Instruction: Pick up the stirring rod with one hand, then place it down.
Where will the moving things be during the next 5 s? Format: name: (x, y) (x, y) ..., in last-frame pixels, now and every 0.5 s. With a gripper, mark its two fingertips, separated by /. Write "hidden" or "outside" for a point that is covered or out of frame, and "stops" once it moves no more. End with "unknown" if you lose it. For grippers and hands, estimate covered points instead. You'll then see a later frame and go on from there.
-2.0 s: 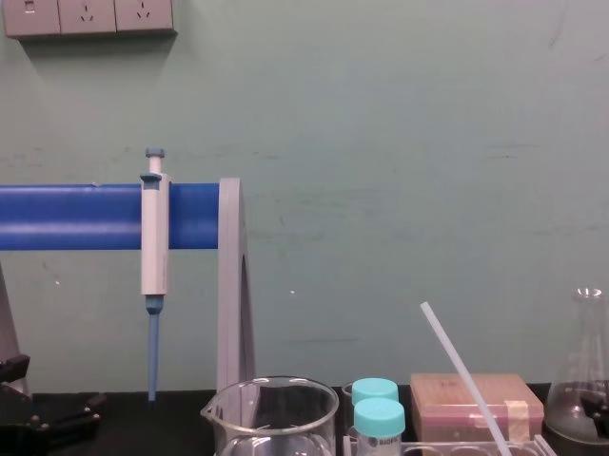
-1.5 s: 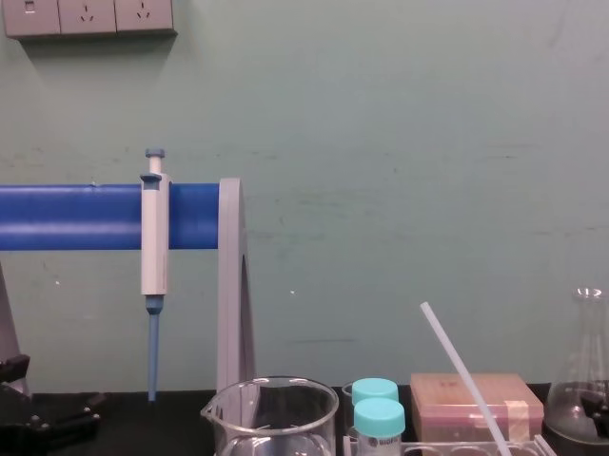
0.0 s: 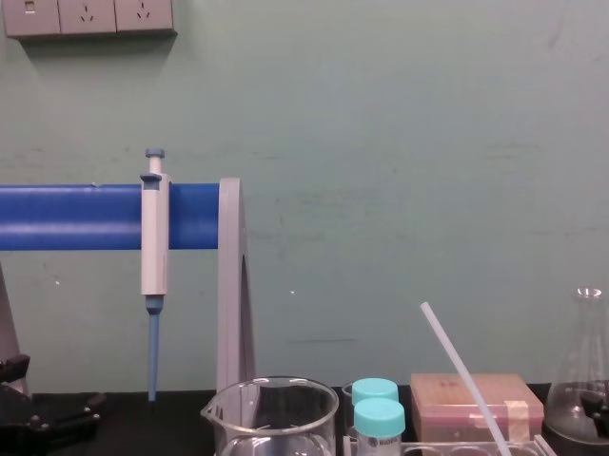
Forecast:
right black gripper: (583, 402)/(607, 357) (583, 402)/(607, 357) (554, 396)/(589, 349) (518, 388)/(563, 338) (482, 380)/(538, 327) (459, 352)/(513, 312) (445, 334)/(492, 309) (437, 338)/(480, 321) (431, 350)/(472, 337) (429, 354)/(469, 342) (431, 352)/(465, 342)

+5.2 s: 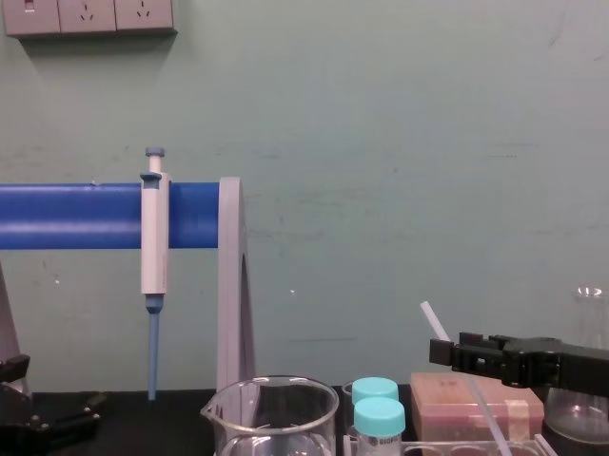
white stirring rod: (480, 407) (485, 407) (489, 407) (489, 402) (488, 356) (494, 300) (507, 268) (521, 279) stops
right black gripper: (433, 351)/(462, 342) (446, 349)/(457, 345) (451, 349)/(461, 346) (451, 343)/(462, 340) (453, 295)/(465, 291) (463, 237)/(476, 230) (480, 202)/(495, 195) (497, 213)/(512, 205) stops

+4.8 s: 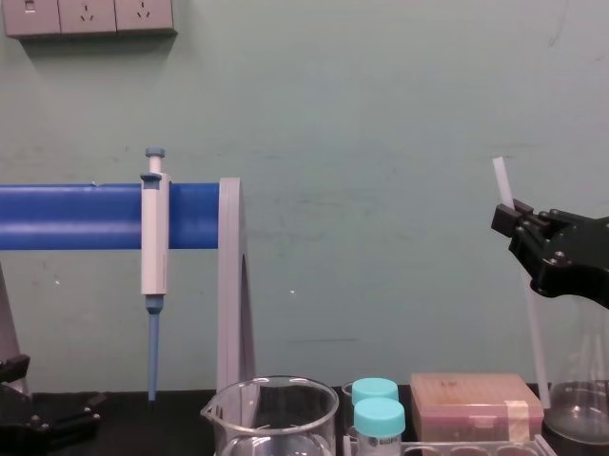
white stirring rod: (522, 283) (522, 283) (522, 283) (522, 283) (522, 283) (522, 283) (519, 285) (516, 286) (511, 291) (496, 306) (489, 325)
right black gripper: (497, 217)/(513, 209) (497, 217)/(513, 209) (497, 217)/(513, 209) (497, 217)/(513, 209) (497, 217)/(513, 209) (497, 217)/(513, 209) (494, 218)/(510, 211) (491, 219)/(506, 212) (485, 223)/(500, 216) (468, 237)/(484, 230) (462, 256)/(477, 249)

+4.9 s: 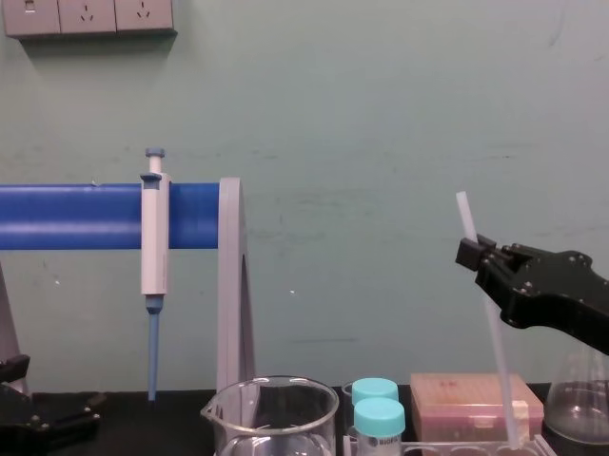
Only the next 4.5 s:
white stirring rod: (489, 320) (487, 345) (488, 367) (489, 381) (487, 381) (479, 401) (478, 407) stops
right black gripper: (462, 251)/(477, 244) (462, 276)/(476, 271) (461, 300)/(475, 295) (460, 314)/(474, 309) (459, 314)/(474, 308) (445, 314)/(475, 303) (435, 317)/(484, 301) (462, 324)/(521, 312) (499, 332)/(565, 325) (521, 336)/(592, 333)

